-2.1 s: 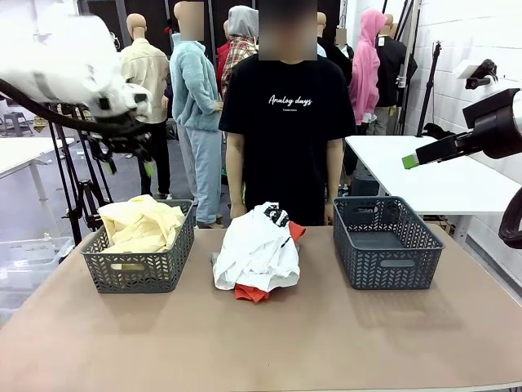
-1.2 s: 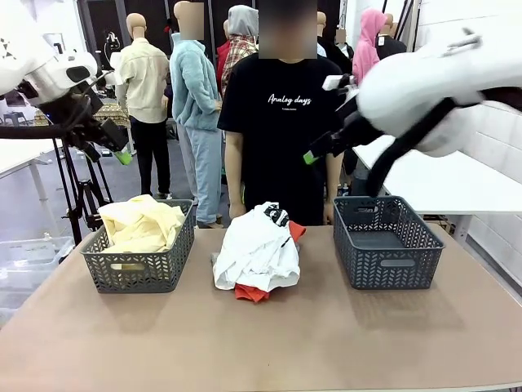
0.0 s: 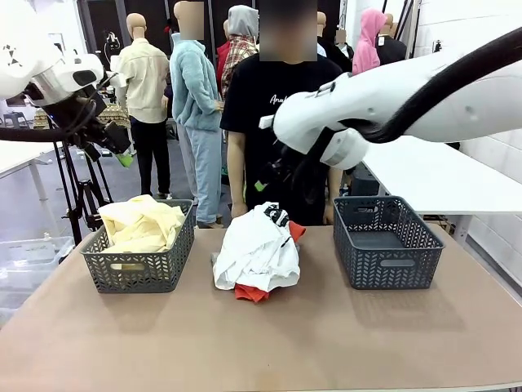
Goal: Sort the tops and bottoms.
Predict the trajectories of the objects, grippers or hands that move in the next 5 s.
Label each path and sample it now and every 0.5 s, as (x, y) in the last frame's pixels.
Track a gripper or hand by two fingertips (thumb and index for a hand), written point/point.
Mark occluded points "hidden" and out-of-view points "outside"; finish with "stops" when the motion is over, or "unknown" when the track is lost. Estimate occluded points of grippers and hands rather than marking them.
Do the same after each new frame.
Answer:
white T-shirt with black print: (256, 247) (256, 247) (257, 248) (257, 249) (257, 249) (257, 249) (258, 249) (262, 231) (266, 213) (267, 187) (273, 175)
robot's right gripper: (281, 179)/(259, 187) (271, 202)/(252, 210) (270, 221)/(250, 229) (273, 220)/(254, 228) (272, 220)/(253, 230) (274, 226)/(255, 237) (269, 224)/(258, 231) (267, 229)/(265, 230) (270, 197)/(268, 198) (272, 136)/(271, 137) (277, 137)/(275, 137)

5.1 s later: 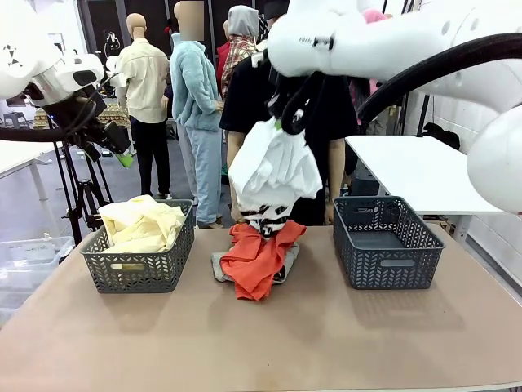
white T-shirt with black print: (274, 174) (299, 122) (277, 140) (279, 139) (279, 139) (279, 139) (279, 139) (279, 139) (275, 140) (245, 142) (216, 149)
hand on the left: (245, 220)/(241, 224) (246, 220)/(241, 223) (247, 220)/(242, 223) (249, 220)/(244, 222) (224, 218)/(218, 222) (158, 136)/(155, 143) (155, 145)/(147, 160) (157, 148)/(148, 165) (159, 148)/(151, 167) (156, 148)/(148, 167) (152, 147)/(144, 165)
hand on the right: (327, 222)/(332, 225) (327, 222)/(332, 225) (328, 222)/(333, 225) (329, 222)/(334, 225) (331, 222)/(336, 225) (340, 219)/(345, 224) (343, 219)/(347, 224) (341, 220)/(346, 225) (337, 220)/(342, 225) stops
robot's left gripper: (127, 164)/(98, 159) (127, 164)/(98, 159) (127, 164)/(98, 159) (127, 164)/(98, 159) (127, 164)/(98, 159) (127, 164)/(98, 159) (127, 164)/(98, 159) (127, 164)/(98, 159) (127, 164)/(98, 159) (106, 172)/(75, 167) (33, 179)/outside
robot's right gripper: (282, 125)/(280, 126) (301, 67)/(299, 68) (284, 82)/(282, 83) (284, 83)/(283, 83) (284, 83)/(283, 83) (284, 83)/(283, 83) (284, 83)/(283, 83) (284, 83)/(283, 83) (283, 83)/(282, 84) (247, 85)/(245, 86) (232, 88)/(230, 89)

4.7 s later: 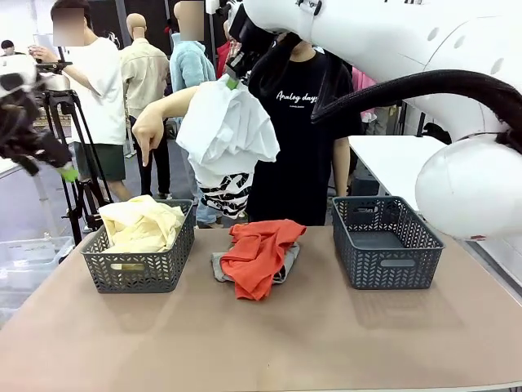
white T-shirt with black print: (227, 144) (208, 153) (192, 165) (175, 178) (161, 192) (158, 214) (158, 228) (156, 231) (153, 234) stops
hand on the left: (153, 148)/(145, 167) (151, 146)/(142, 165) (149, 146)/(141, 163) (148, 145)/(140, 162) (162, 153)/(155, 168) (224, 190)/(220, 196) (232, 213)/(227, 217) stops
robot's left gripper: (74, 178)/(40, 174) (30, 179)/outside (35, 181)/outside stops
robot's right gripper: (234, 87)/(233, 87) (221, 92)/(220, 92) (162, 112)/(161, 114) (161, 119)/(160, 120) (157, 151)/(156, 152) (152, 185)/(152, 187) (158, 228)/(157, 229) (157, 222)/(156, 224) (157, 256)/(157, 257) (153, 257)/(153, 258) (145, 233)/(145, 243)

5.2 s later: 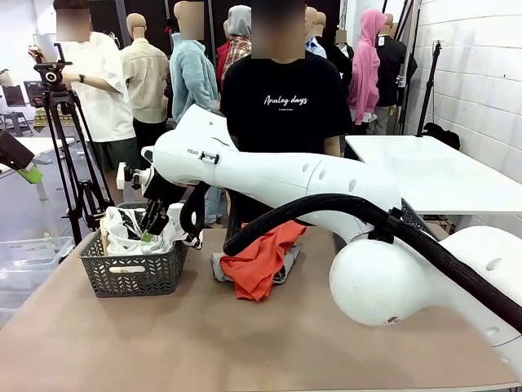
hand on the left: (234, 216)/(230, 220) (235, 216)/(231, 220) (235, 216)/(231, 220) (237, 217)/(232, 221) (238, 219)/(234, 222) (240, 220)/(235, 223) (241, 220)/(236, 223) (242, 220)/(237, 222) stops
robot's left gripper: (35, 181)/outside (35, 181)/outside (35, 181)/outside (35, 181)/outside (35, 181)/outside (35, 181)/outside (35, 181)/outside (35, 180)/outside (35, 180)/outside (35, 180)/outside (132, 177)/(105, 169)
robot's right gripper: (146, 224)/(145, 238) (149, 208)/(148, 229) (148, 209)/(147, 231) (148, 208)/(147, 230) (154, 162)/(152, 186) (202, 129)/(190, 149) (216, 135)/(201, 154) (273, 126)/(249, 137) (342, 163)/(312, 171) stops

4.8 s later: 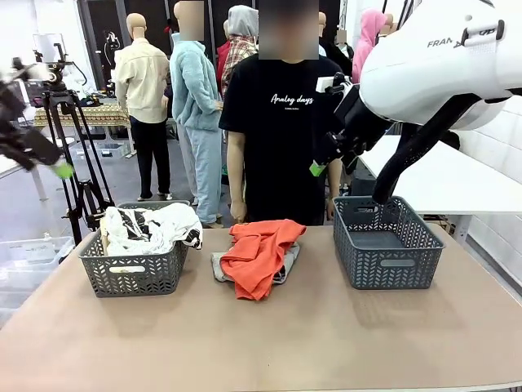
hand on the left: (244, 220)/(239, 222) (247, 215)/(242, 218) (249, 210)/(244, 214) (252, 198)/(250, 204) (255, 187)/(256, 194) (256, 185)/(257, 193) outside outside outside outside outside
robot's left gripper: (72, 175)/(41, 168) (161, 181)/(135, 175) (170, 185)/(145, 178) (232, 207)/(216, 196) (248, 215)/(235, 203) (246, 211)/(233, 200) (267, 238)/(255, 225) (267, 239)/(251, 225) (267, 240)/(247, 228) (265, 243)/(245, 232) (265, 248)/(245, 237)

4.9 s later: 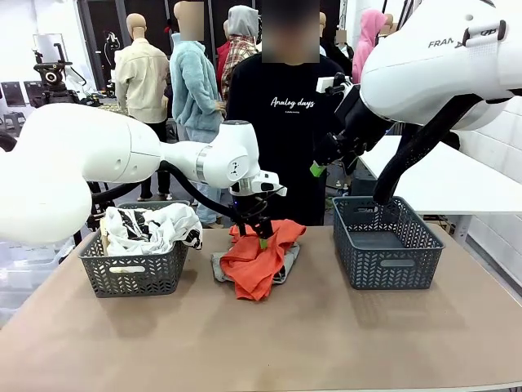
orange-red shirt: (261, 256) (261, 256) (261, 256) (260, 253) (259, 242) (257, 227) (256, 212) (257, 203) stops
robot's left gripper: (265, 247)/(245, 236) (263, 249)/(248, 240) (258, 247)/(252, 244) (255, 235)/(253, 234) (256, 182)/(255, 182) (256, 196)/(254, 195) (252, 145)/(250, 144) (261, 106)/(259, 104) stops

